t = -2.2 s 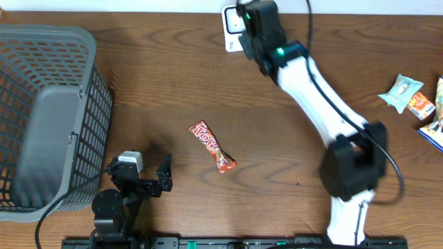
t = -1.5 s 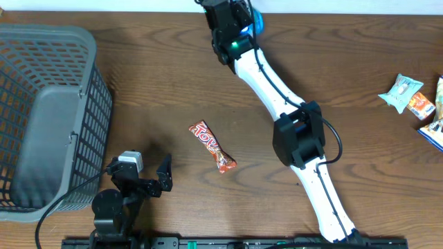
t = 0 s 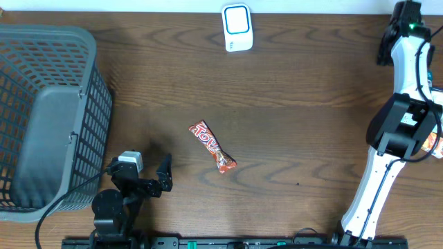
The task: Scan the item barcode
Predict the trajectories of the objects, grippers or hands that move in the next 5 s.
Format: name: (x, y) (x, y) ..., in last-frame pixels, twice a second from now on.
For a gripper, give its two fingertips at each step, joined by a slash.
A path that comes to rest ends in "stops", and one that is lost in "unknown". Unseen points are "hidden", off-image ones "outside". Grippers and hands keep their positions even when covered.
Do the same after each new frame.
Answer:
red Top candy bar: (213, 146) (213, 146) (213, 146) (213, 146) (213, 145) (213, 144) (213, 143) (217, 142) (221, 140) stops
robot's right gripper: (395, 55)/(430, 58) (278, 32)/(305, 35) (195, 122)/(218, 107) (194, 145)/(210, 129) (213, 144)/(216, 142) (211, 148)/(211, 148) (207, 143)/(207, 143) (219, 134)/(223, 128) (217, 121)/(217, 121) (203, 139)/(203, 139) (211, 128)/(211, 128)

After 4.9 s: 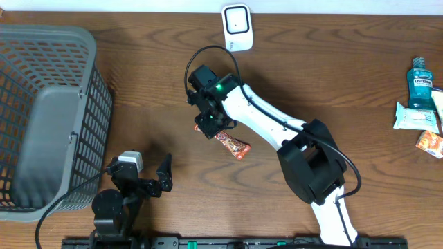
red Top candy bar: (223, 140) (226, 137) (228, 135) (231, 132) (234, 129) (238, 126) (239, 124) (239, 124) (241, 124) (242, 126) (245, 134)
robot's right gripper: (210, 129)/(210, 129) (217, 122)/(217, 122) (214, 110)/(214, 110) (217, 128)/(217, 128) (229, 117)/(229, 117) (233, 103)/(233, 103) (248, 108)/(248, 108) (232, 103)/(232, 103) (239, 104)/(239, 104) (240, 127)/(240, 127) (239, 137)/(239, 137)

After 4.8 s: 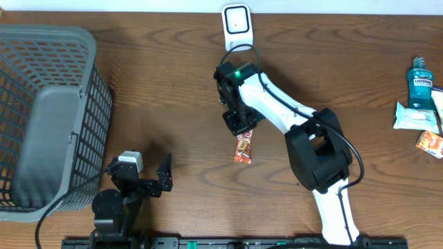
red Top candy bar: (245, 134) (245, 134) (258, 131) (258, 130) (258, 130) (256, 133) (253, 137) (247, 140) (236, 143) (224, 149) (220, 157)
robot's right gripper: (243, 132)/(243, 132) (226, 149)/(226, 149) (265, 144)/(265, 144) (255, 121)/(268, 112) (253, 133)/(262, 122) (268, 134)/(276, 123) (274, 131)/(274, 131) (250, 146)/(250, 146) (243, 151)/(243, 151) (231, 162)/(231, 162) (229, 170)/(229, 170)

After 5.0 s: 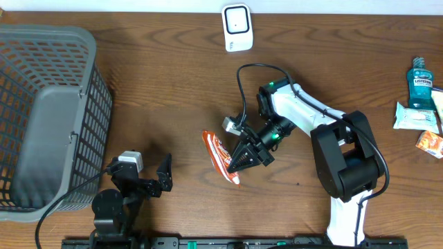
red Top candy bar: (220, 157) (228, 151) (230, 133) (242, 98) (249, 63) (247, 41) (272, 52) (315, 78) (316, 79) (318, 80) (350, 80)
robot's right gripper: (229, 170)/(229, 170) (235, 162)/(235, 162) (236, 143)/(236, 143) (246, 105)/(246, 105) (256, 76)/(256, 76) (245, 46)/(245, 46) (267, 55)/(267, 55) (396, 66)/(396, 66) (322, 66)/(345, 61) (302, 76)/(321, 67) (358, 74)/(358, 74)

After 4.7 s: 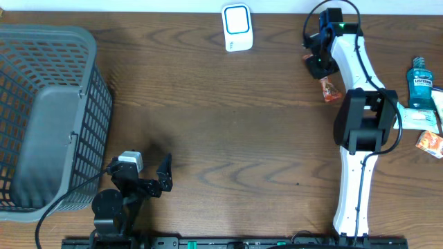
red Top candy bar: (322, 77) (368, 82) (396, 85) stops
robot's right gripper: (321, 74)/(325, 72) (392, 77)/(396, 77) (385, 41)/(422, 48) (415, 15)/outside (414, 112)/outside (386, 142)/outside (339, 133)/(386, 130) (327, 137)/(370, 134) (326, 140)/(365, 140) stops

